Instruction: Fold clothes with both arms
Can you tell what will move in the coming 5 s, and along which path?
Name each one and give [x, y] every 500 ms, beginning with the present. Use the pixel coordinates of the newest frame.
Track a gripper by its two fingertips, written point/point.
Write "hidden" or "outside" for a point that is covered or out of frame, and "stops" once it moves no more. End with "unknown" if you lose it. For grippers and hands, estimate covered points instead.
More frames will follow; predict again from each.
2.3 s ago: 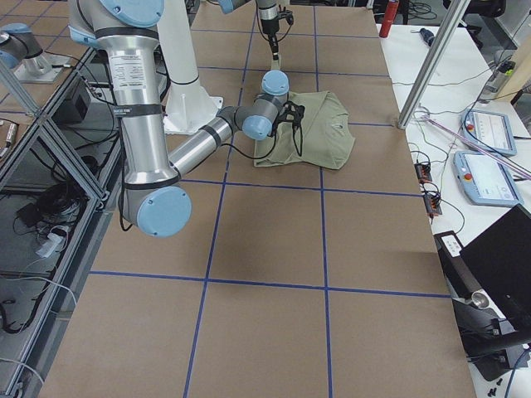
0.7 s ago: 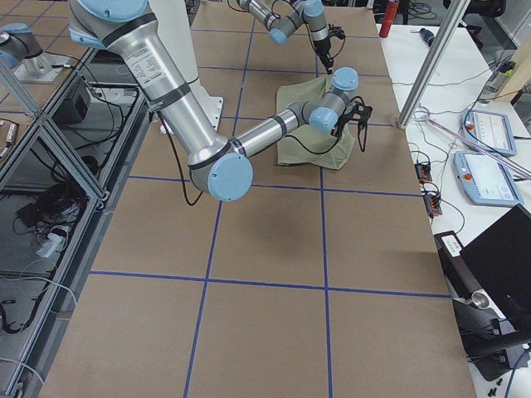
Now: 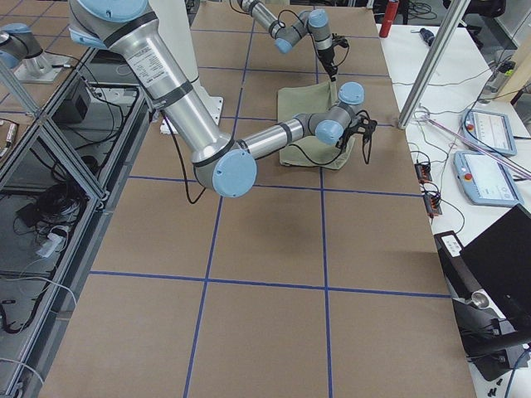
olive green shirt: [314, 127] [314, 127] [314, 128] [314, 128] [314, 128] [314, 129] [314, 129] [314, 129] [313, 129] [300, 133] [277, 142]
robot's right gripper: [344, 146]/[343, 147] [346, 146]/[345, 147] [347, 146]/[346, 148] [349, 139]/[343, 152] [323, 140]/[317, 158] [296, 147]/[290, 165] [289, 152]/[283, 169] [287, 152]/[282, 168] [285, 158]/[284, 160] [268, 159]/[268, 160] [230, 155]/[229, 156]

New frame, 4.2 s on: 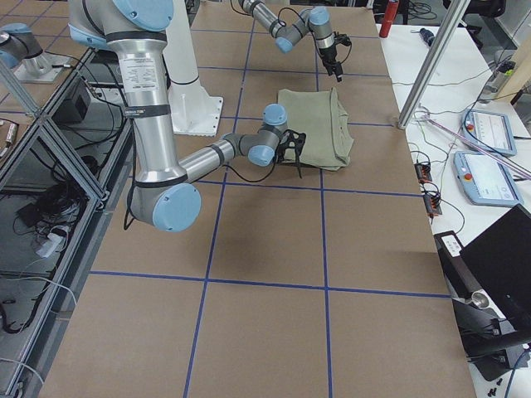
olive green shirt: [313, 129] [290, 137] [266, 146] [255, 150] [254, 150] [253, 150] [253, 150] [253, 150] [253, 150] [253, 149] [260, 146]
robot's left gripper: [331, 76]/[339, 82] [331, 75]/[339, 81] [327, 75]/[335, 81] [325, 76]/[333, 81] [305, 82]/[311, 88] [268, 97]/[275, 103] [261, 103]/[269, 109] [262, 104]/[270, 110] [262, 106]/[269, 112] [263, 111]/[264, 112] [271, 107]/[272, 107]
robot's right gripper: [282, 158]/[281, 159] [250, 157]/[250, 159] [213, 153]/[212, 154] [195, 143]/[193, 152] [229, 131]/[224, 151] [263, 128]/[256, 149] [269, 130]/[262, 151] stops

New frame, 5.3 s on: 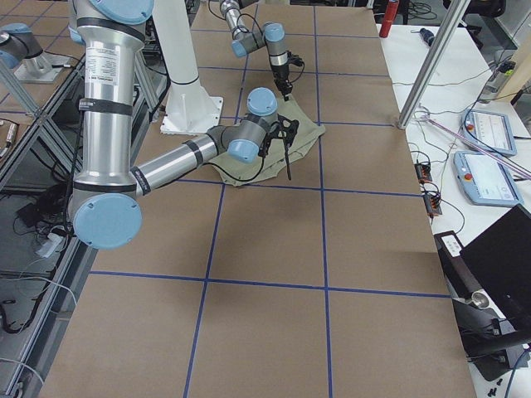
olive green shirt: [267, 143] [284, 133] [301, 126] [317, 124] stops
robot's left gripper: [286, 101]/[287, 101] [309, 94]/[310, 95] [332, 95]/[332, 96] [355, 95]/[356, 96] [361, 95]/[364, 96] [357, 85]/[364, 90] [332, 69]/[338, 74] [313, 65]/[316, 69] [308, 67]/[312, 72] stops
robot's right gripper: [274, 132]/[266, 153] [279, 134]/[271, 155] [283, 135]/[275, 157] [287, 136]/[279, 157] [288, 135]/[280, 157] [287, 137]/[280, 157] [289, 125]/[285, 142] [287, 120]/[288, 133] [277, 129]/[281, 140] [274, 135]/[279, 145] [273, 138]/[278, 148]

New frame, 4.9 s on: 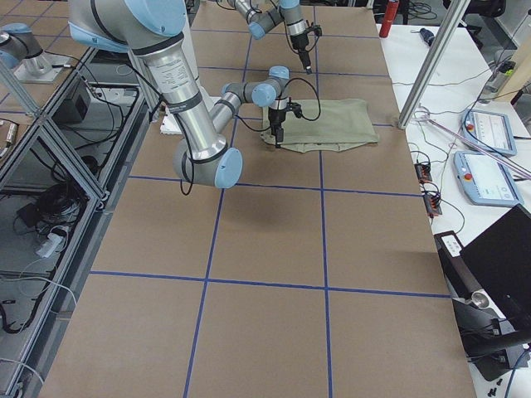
robot's left gripper: [306, 70]/[310, 74] [305, 71]/[308, 76] [302, 73]/[306, 77] [302, 72]/[306, 77] [302, 69]/[305, 73] [302, 66]/[305, 68] [302, 64]/[304, 67] [302, 64]/[304, 66] [302, 63]/[304, 65] [303, 62]/[305, 64] [294, 66]/[297, 68]
robot's right gripper: [273, 138]/[278, 148] [275, 143]/[280, 153] [281, 150]/[285, 161] [291, 138]/[296, 149] [304, 135]/[310, 146] [313, 136]/[319, 147] [319, 139]/[326, 150] [321, 141]/[328, 152] [326, 150]/[333, 161] [332, 146]/[340, 158] [328, 130]/[335, 143]

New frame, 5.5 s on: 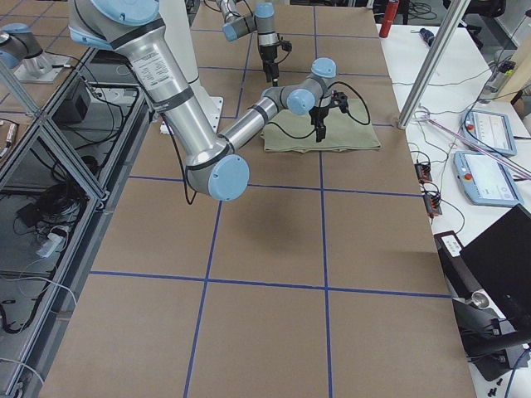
robot's left gripper: [270, 83]/[276, 87] [258, 92]/[266, 99] [263, 97]/[271, 104] [265, 100]/[273, 107] [266, 102]/[272, 107] [268, 102]/[274, 106] [268, 103]/[272, 106] [268, 104]/[270, 106] [267, 103]/[267, 104] stops
robot's right gripper: [313, 125]/[319, 141] [308, 122]/[312, 139] [308, 122]/[311, 139] [308, 122]/[311, 138] [308, 121]/[311, 138] [308, 121]/[311, 138] [308, 122]/[311, 138] [308, 122]/[311, 139] [305, 119]/[306, 136] [287, 119]/[283, 134] [269, 125]/[261, 138]

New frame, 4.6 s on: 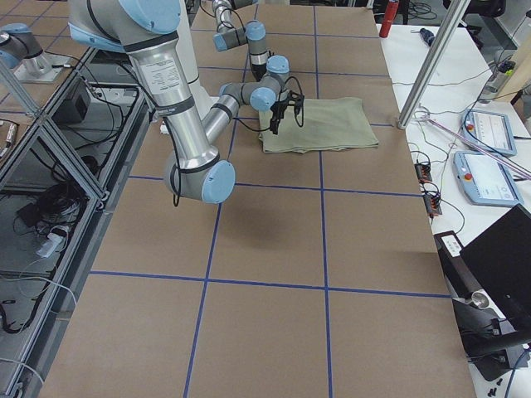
olive green shirt: [316, 124] [316, 124] [316, 124] [316, 124] [316, 124] [316, 124] [315, 124] [314, 125] [309, 124] [301, 122] [293, 120]
robot's left gripper: [265, 100]/[266, 101] [265, 100]/[266, 101] [265, 100]/[266, 101] [265, 100]/[266, 101] [265, 100]/[266, 101] [265, 100]/[266, 101] [265, 100]/[266, 101] [265, 100]/[266, 101] [265, 100]/[266, 101] [263, 98]/[263, 98] [242, 95]/[243, 96]
robot's right gripper: [281, 119]/[275, 134] [267, 126]/[258, 139] [267, 132]/[257, 143] [267, 134]/[256, 145] [266, 135]/[256, 146] [266, 136]/[256, 146] [264, 139]/[258, 146] [263, 140]/[259, 144] [262, 138]/[262, 138] [261, 132]/[261, 132] [241, 118]/[241, 119]

